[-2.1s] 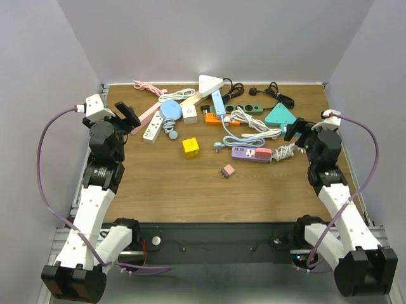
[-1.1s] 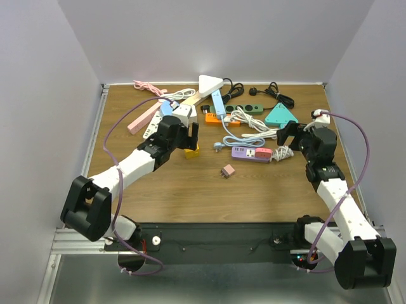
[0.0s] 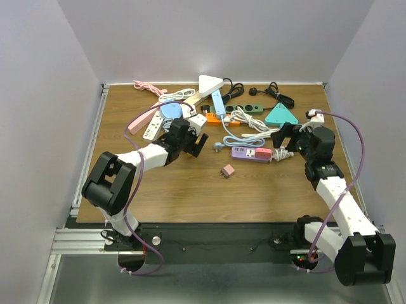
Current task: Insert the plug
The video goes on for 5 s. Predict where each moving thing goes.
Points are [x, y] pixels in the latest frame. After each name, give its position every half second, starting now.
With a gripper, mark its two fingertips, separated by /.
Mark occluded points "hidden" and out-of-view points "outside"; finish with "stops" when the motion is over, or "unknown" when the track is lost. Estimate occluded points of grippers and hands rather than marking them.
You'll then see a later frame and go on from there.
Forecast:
yellow cube plug adapter: [191, 148] [191, 148] [192, 144] [198, 141] [209, 140] [212, 136] [215, 138] [223, 133] [244, 120] [247, 119] [249, 118]
robot's left gripper: [185, 137]/[200, 147] [180, 137]/[196, 146] [181, 139]/[192, 143] [189, 141]/[201, 145] [198, 137]/[209, 139] [202, 136]/[213, 138] [205, 139]/[217, 141] [198, 138]/[214, 141] [149, 133]/[168, 128] [140, 129]/[157, 128] [142, 135]/[159, 136]
robot's right gripper: [271, 133]/[290, 134] [270, 134]/[289, 134] [270, 135]/[289, 135] [252, 126]/[269, 125] [221, 130]/[236, 132] [211, 129]/[225, 132] [209, 130]/[220, 132] [213, 129]/[224, 130] [240, 113]/[251, 116] [241, 111]/[252, 113] [244, 110]/[255, 112]

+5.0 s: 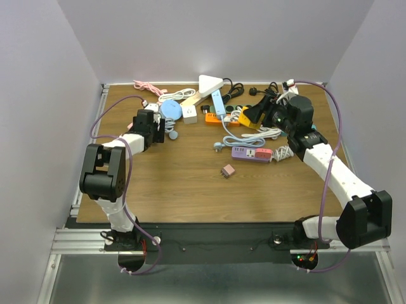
yellow cube plug adapter: [249, 118] [248, 120] [246, 123] [242, 132] [239, 139] [239, 140] [240, 136] [240, 136] [240, 136] [239, 138] [234, 144]
white power strip: [154, 127] hidden hidden hidden [195, 151] [194, 152] [191, 152] [181, 158] [182, 165] [196, 177] [199, 179]
round blue socket: [171, 110] [177, 113] [183, 115] [189, 121] [190, 128] [190, 129] [190, 129] [189, 130] [189, 133] [195, 139] [196, 140]
white cube socket: [190, 115] [195, 115] [200, 116] [203, 117] stops
white triangular socket: [209, 85] [209, 85] [208, 85] [202, 87] [194, 88] stops
cream power strip: [194, 100] [195, 101] [196, 101] [200, 99] stops
robot's left gripper: [142, 135]/[159, 136] [144, 135]/[156, 136] [164, 139]/[175, 141] [186, 154]/[197, 157] [194, 178]/[195, 178] [191, 157]/[210, 155] [188, 152]/[207, 150] [180, 158]/[191, 156] [179, 164]/[191, 163] [193, 181]/[204, 185] [191, 179]/[208, 184]
robot's right gripper: [244, 110]/[255, 112] [244, 112]/[254, 113] [240, 117]/[251, 115] [236, 130]/[244, 123] [229, 143]/[235, 135] [232, 138]/[240, 131] [233, 135]/[241, 127] [233, 135]/[241, 126] [233, 135]/[240, 127] [232, 136]/[240, 127] [225, 145]/[233, 138]

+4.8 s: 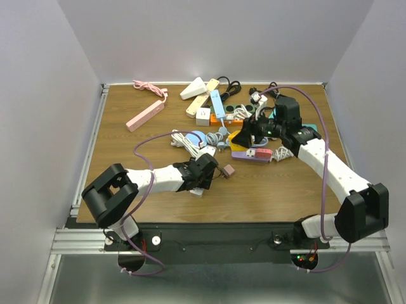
yellow cube plug adapter: [239, 141] [227, 150] [220, 156] [222, 153] [226, 147] [230, 147] [235, 149] [237, 151] [238, 151] [237, 150] [233, 147]
white power strip: [200, 177] [198, 182] [197, 186] [197, 186] [197, 183] [198, 176] [204, 167] [206, 166] stops
robot's left gripper: [196, 178]/[207, 182] [187, 178]/[207, 182] [167, 177]/[186, 173] [167, 157]/[186, 153] [181, 150]/[186, 149] [181, 144]/[186, 144] [213, 128]/[218, 130] [216, 125]/[231, 135] [197, 131]/[216, 139] [199, 152]/[218, 160] [199, 172]/[214, 179]
robot's right gripper: [231, 140]/[238, 132] [219, 153]/[226, 145] [210, 157]/[217, 147] [214, 154]/[222, 145] [216, 149]/[225, 139] [218, 147]/[228, 138] [225, 147]/[236, 140] [230, 149]/[241, 141] [229, 152]/[238, 142] [229, 149]/[237, 138] [225, 149]/[233, 139]

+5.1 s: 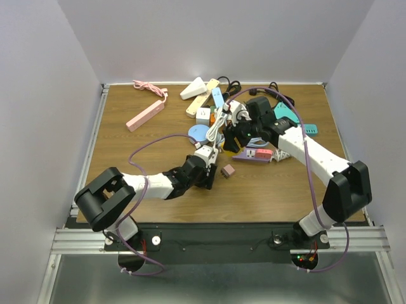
yellow cube plug adapter: [232, 146] [224, 149] [218, 149] [216, 150] [214, 150] stops
white power strip: [208, 165] [205, 164] [200, 164] [198, 165] [197, 166] [197, 166] [198, 166] [200, 165] [201, 165] [203, 164] [205, 164]
robot's left gripper: [198, 173]/[213, 179] [184, 177]/[204, 179] [175, 180]/[195, 179] [174, 180]/[194, 179] [173, 182]/[193, 181] [174, 181]/[193, 180] [177, 177]/[196, 177] [185, 172]/[202, 173] [190, 173]/[202, 174] [192, 171]/[204, 173] [195, 169]/[206, 172]
robot's right gripper: [223, 147]/[231, 137] [215, 151]/[222, 142] [208, 151]/[213, 141] [205, 154]/[210, 143] [203, 153]/[208, 143] [203, 154]/[209, 143] [204, 155]/[209, 144] [203, 156]/[209, 146] [201, 154]/[207, 144] stops

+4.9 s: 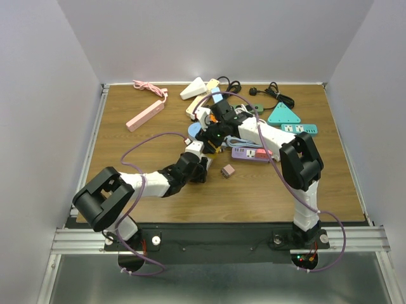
yellow cube plug adapter: [213, 148] [213, 148] [216, 149] [216, 149] [215, 150] [215, 149] [214, 148] [212, 146] [210, 145] [207, 143] [206, 142]
robot's left gripper: [194, 170]/[206, 172] [196, 169]/[207, 172] [199, 169]/[210, 173] [200, 169]/[211, 173] [198, 169]/[209, 173] [196, 169]/[207, 172] [194, 168]/[205, 171] [192, 167]/[203, 170] [190, 165]/[201, 168] [188, 163]/[199, 166] [186, 162]/[198, 165]
robot's right gripper: [202, 154]/[208, 143] [201, 154]/[207, 144] [205, 155]/[213, 145] [207, 155]/[215, 146] [206, 155]/[215, 147] [205, 155]/[214, 148] [203, 156]/[213, 149] [202, 156]/[212, 149] [199, 154]/[209, 147] [196, 153]/[206, 145] [194, 152]/[205, 145]

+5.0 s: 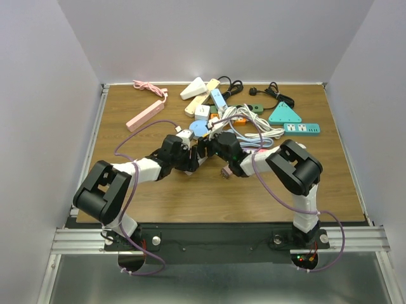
small pink plug: [228, 171] [228, 171] [228, 171] [228, 171] [228, 171] [228, 171] [228, 171] [228, 171] [228, 171] [224, 171] [221, 165]
robot's left gripper: [186, 162]/[198, 165] [186, 161]/[197, 164] [189, 162]/[200, 166] [191, 163]/[203, 166] [190, 159]/[202, 160] [188, 157]/[201, 158] [193, 158]/[212, 164] [210, 164]/[226, 175] [218, 163]/[233, 175] [225, 168]/[232, 173] [216, 163]/[224, 170]
robot's right gripper: [194, 152]/[205, 145] [194, 150]/[205, 143] [197, 151]/[209, 144] [202, 155]/[217, 149] [206, 164]/[223, 159] [228, 152]/[246, 150] [235, 148]/[253, 147] [231, 147]/[247, 144] [231, 145]/[248, 143] [232, 144]/[249, 142] [231, 157]/[246, 155]

